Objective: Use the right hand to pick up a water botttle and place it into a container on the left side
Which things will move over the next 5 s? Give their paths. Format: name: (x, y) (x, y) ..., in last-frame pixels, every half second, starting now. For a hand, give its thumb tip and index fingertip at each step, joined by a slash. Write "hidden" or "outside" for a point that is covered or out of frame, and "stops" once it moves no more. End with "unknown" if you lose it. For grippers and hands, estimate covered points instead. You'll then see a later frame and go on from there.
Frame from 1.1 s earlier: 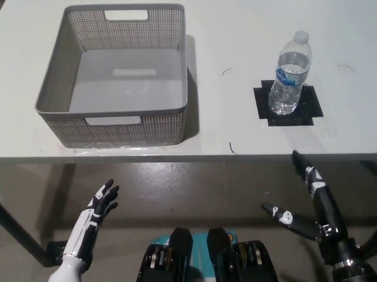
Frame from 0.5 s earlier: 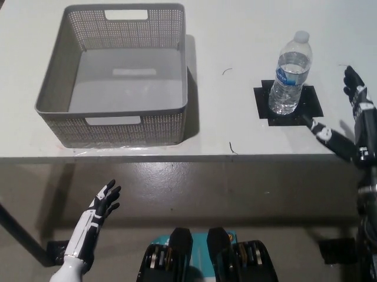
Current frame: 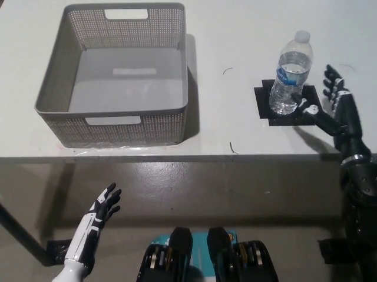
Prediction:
clear water bottle with blue label: (291, 76) (290, 75) (287, 65) (272, 38) (223, 13) (144, 28) (153, 52) (157, 65) (158, 68) (156, 69) (155, 70)
left robot hand: (105, 203)/(115, 183) (106, 203)/(116, 184) (109, 205)/(117, 186) (111, 207)/(120, 188) (114, 211)/(122, 192) (117, 212)/(125, 193) (123, 212)/(132, 193) (128, 214)/(137, 196) (129, 216)/(138, 198) (124, 217)/(133, 198) (114, 218)/(123, 199)
right robot hand: (293, 95)/(328, 65) (276, 90)/(305, 66) (276, 62)/(272, 49) (269, 27)/(271, 19) (218, 0)/(225, 0) (126, 4)/(137, 1) (127, 35)/(149, 4) (128, 43)/(155, 1) (169, 71)/(200, 19) (236, 155)/(269, 103) (268, 218)/(300, 169)

